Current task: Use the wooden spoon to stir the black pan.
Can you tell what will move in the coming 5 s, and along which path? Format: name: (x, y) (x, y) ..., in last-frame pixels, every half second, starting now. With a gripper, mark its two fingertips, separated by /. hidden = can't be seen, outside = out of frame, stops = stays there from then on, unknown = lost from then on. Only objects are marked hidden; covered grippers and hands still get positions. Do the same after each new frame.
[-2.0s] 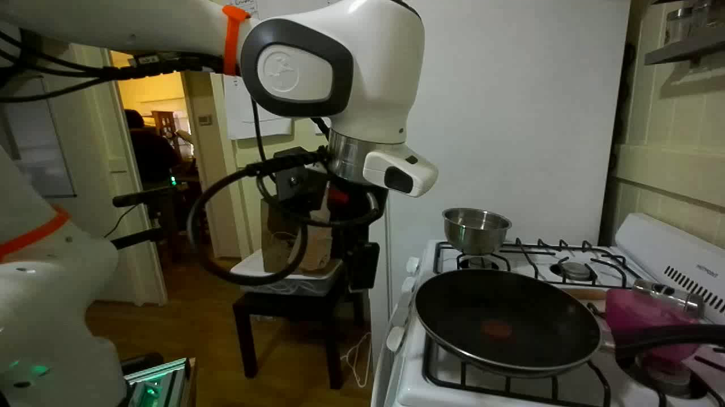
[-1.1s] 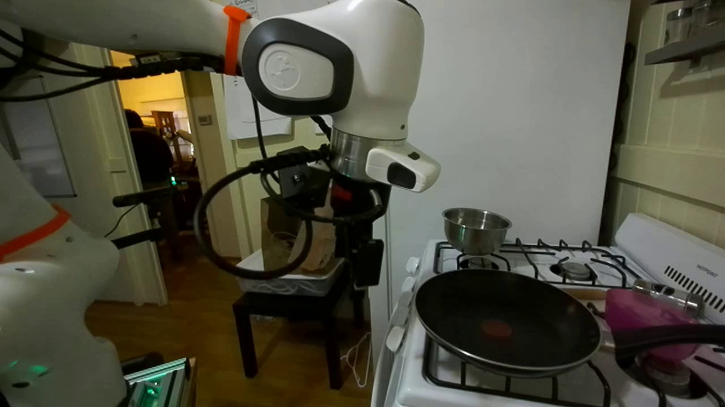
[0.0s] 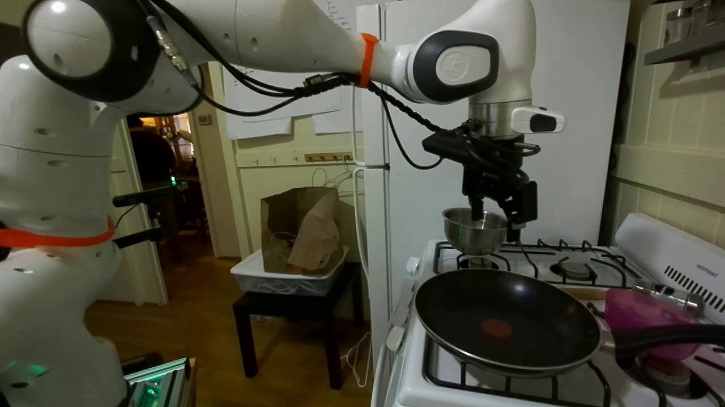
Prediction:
gripper: (513, 242)/(479, 223) (519, 243)/(485, 224) (506, 245)/(479, 226) (536, 267)/(511, 246) (542, 273)/(516, 251) (549, 280)/(519, 258) (551, 292)/(514, 272) (555, 300)/(515, 281) (553, 297)/(514, 279) (548, 298)/(510, 280) (544, 305)/(510, 288)

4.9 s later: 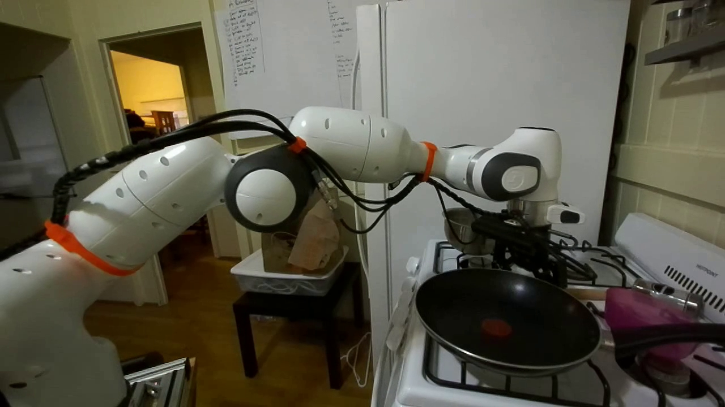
wooden spoon: (537, 293) (536, 290) (535, 285) (532, 270) (529, 260) (531, 249) (543, 227) (541, 207) (555, 204) (580, 213) (580, 224)
gripper: (544, 305)/(508, 287) (538, 300)/(521, 292) (536, 297)/(523, 290) (541, 275)/(533, 271) (543, 264)/(536, 260) (544, 253)/(539, 248) (557, 231)/(551, 226) (542, 208)/(538, 204) (565, 212)/(560, 208) (593, 228)/(591, 222) (582, 233)/(580, 228)

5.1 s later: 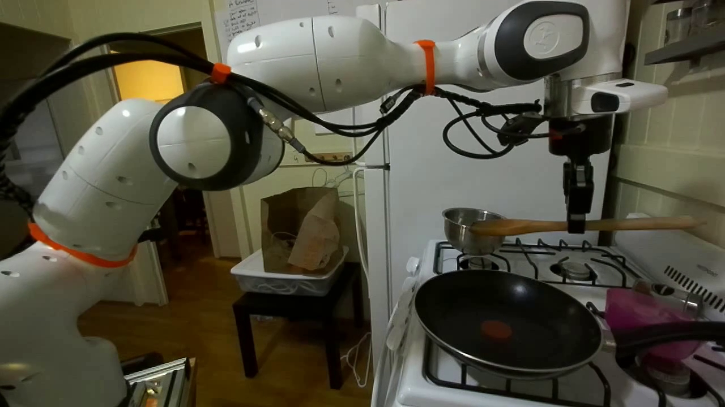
wooden spoon: (578, 226) (583, 240) (586, 275) (576, 311) (559, 331) (552, 338) (546, 343) (542, 347) stops
gripper: (578, 235)/(577, 230) (573, 243)/(574, 239) (572, 282)/(576, 276) (557, 318)/(564, 313) (539, 336)/(548, 331) (529, 342)/(538, 337) (524, 348)/(534, 343) (510, 342)/(541, 325) (502, 326)/(539, 305) (498, 337)/(533, 318) (508, 350)/(538, 332)

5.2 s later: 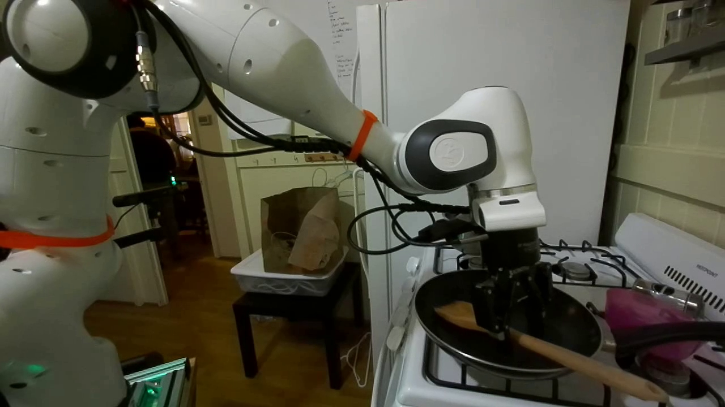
wooden spoon: (542, 347) (561, 310) (580, 273) (598, 237) (592, 213) (578, 210) (575, 237) (582, 250) (578, 250) (557, 254) (536, 257)
gripper: (507, 356)/(536, 338) (518, 356)/(527, 350) (528, 341)/(536, 335) (588, 262)/(592, 256) (586, 230)/(588, 224) (580, 231)/(581, 227) (585, 251)/(587, 248) (599, 274)/(601, 270) (592, 261)/(594, 257) (575, 251)/(576, 247) (544, 262)/(545, 258)

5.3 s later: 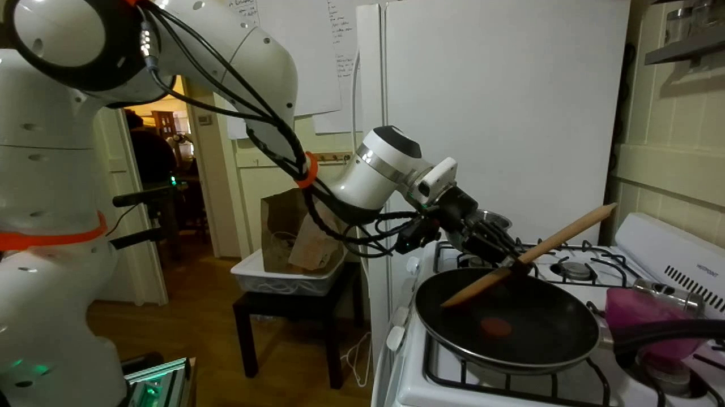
wooden spoon: (524, 259) (519, 278) (563, 296) (604, 308) (622, 293) (612, 269) (585, 261) (551, 266) (525, 280) (527, 280) (561, 292)
gripper: (528, 273)/(530, 269) (515, 298)/(522, 295) (554, 323)/(563, 319) (622, 334)/(628, 330) (647, 306)/(652, 303) (620, 280)/(623, 277) (589, 273)/(592, 271) (554, 275)/(557, 273) (523, 292)/(528, 290) (518, 299)/(527, 299) (541, 314)/(553, 312)

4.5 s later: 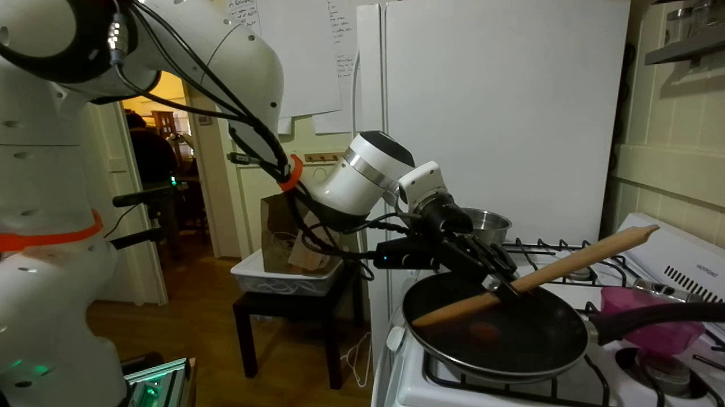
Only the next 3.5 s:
wooden spoon: (528, 280) (562, 294) (576, 318) (594, 318) (594, 322) (589, 324) (583, 326) (577, 329)
gripper: (519, 299)/(529, 299) (541, 316)/(553, 314) (549, 337)/(562, 334) (576, 332)/(588, 329) (577, 333)/(587, 329) (571, 333)/(580, 329) (559, 331)/(570, 326) (535, 323)/(564, 309)

